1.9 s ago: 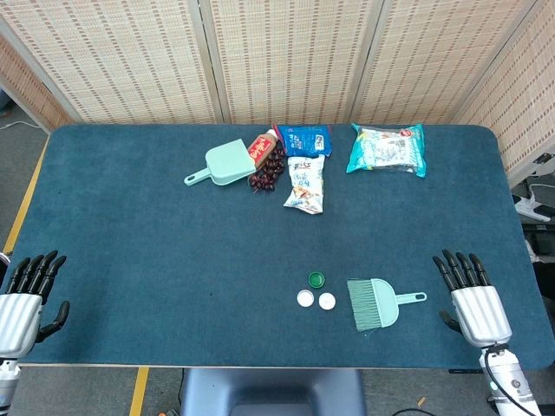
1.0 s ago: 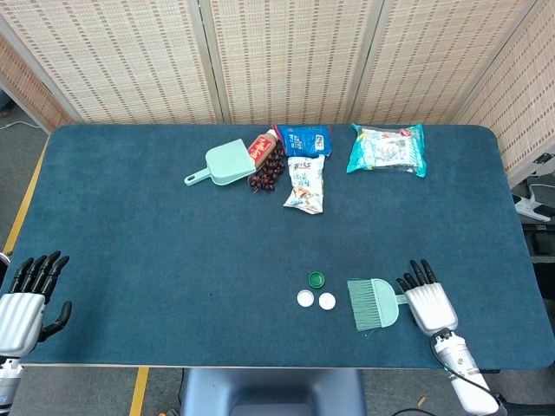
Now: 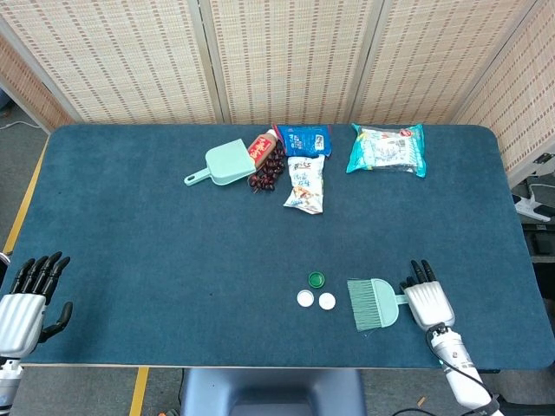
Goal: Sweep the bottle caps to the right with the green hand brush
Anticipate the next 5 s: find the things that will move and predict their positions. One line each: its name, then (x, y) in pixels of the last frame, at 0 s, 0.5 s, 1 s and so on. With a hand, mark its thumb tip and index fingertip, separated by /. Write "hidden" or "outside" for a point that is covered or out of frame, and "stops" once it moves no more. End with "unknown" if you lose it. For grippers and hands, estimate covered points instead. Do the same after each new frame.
green hand brush: (382, 303) (382, 303) (382, 303) (382, 303) (380, 300) (378, 297) (381, 292) (354, 292) (323, 289) (309, 285) (328, 279)
left robot hand: (69, 303)/(68, 258) (69, 303)/(68, 258) (69, 303)/(68, 258) (69, 303)/(68, 258) (68, 303)/(68, 258) (67, 303)/(66, 258) (66, 303)/(64, 257) (65, 302)/(63, 257) (62, 301)/(60, 256) stops
right robot hand: (410, 306)/(401, 284) (410, 306)/(401, 284) (410, 306)/(401, 284) (410, 306)/(401, 284) (409, 304)/(400, 283) (409, 302)/(400, 281) (413, 298)/(405, 274) (388, 292)/(376, 271) (353, 285)/(333, 269) (337, 281)/(312, 266) (356, 276)/(334, 260)

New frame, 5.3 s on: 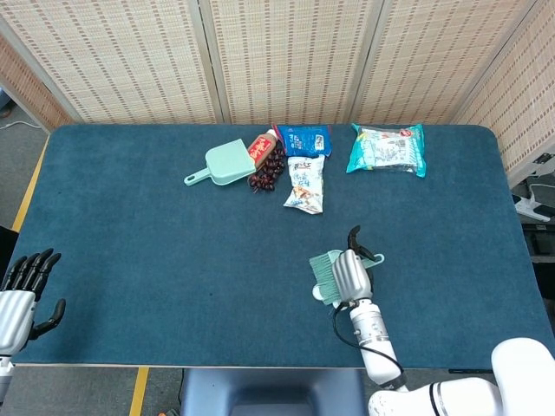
green hand brush: (342, 275) (377, 266) (414, 257) (399, 259) (349, 277) (343, 285) (375, 277) (417, 269) (437, 261) (426, 266) (401, 298)
white bottle cap: (320, 292) (332, 288) (332, 288) (332, 288) hidden (334, 287) (350, 282) (387, 273) (404, 265) (401, 261) (401, 261)
white bottle cap: (340, 302) (348, 306) (348, 306) (348, 306) hidden hidden (389, 305) (390, 306) (391, 306) (391, 306) hidden
left robot hand: (62, 301)/(60, 255) (65, 301)/(63, 255) (69, 301)/(69, 256) (70, 301)/(69, 257) (67, 301)/(66, 256) (67, 301)/(66, 256) (69, 301)/(68, 256) (71, 302)/(71, 257) (74, 303)/(74, 259) stops
right robot hand: (370, 271)/(350, 255) (407, 265)/(386, 246) (443, 260)/(424, 238) (429, 261)/(412, 239) (379, 274)/(358, 256) (373, 279)/(348, 265) (405, 272)/(382, 256) (447, 266)/(425, 248) (467, 261)/(447, 241) (456, 266)/(438, 247) (433, 290)/(409, 276)

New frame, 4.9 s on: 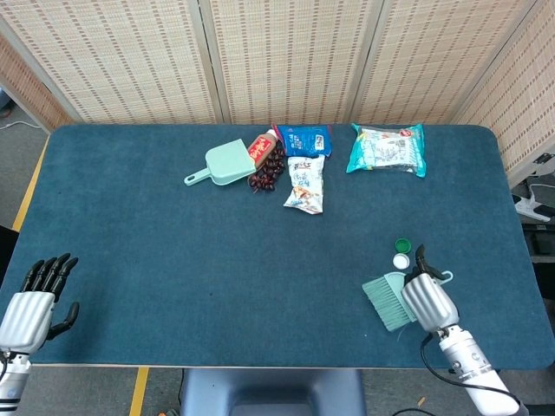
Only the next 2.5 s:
green hand brush: (400, 299) (411, 289) (422, 273) (412, 270) (353, 302) (349, 309)
white bottle cap: hidden (392, 297) (398, 285) (403, 276) hidden (403, 276)
right robot hand: (431, 291)/(408, 277) (443, 282)/(416, 269) (452, 270)/(429, 254) (440, 269)/(425, 249) (382, 302)/(370, 278) (376, 312)/(363, 282)

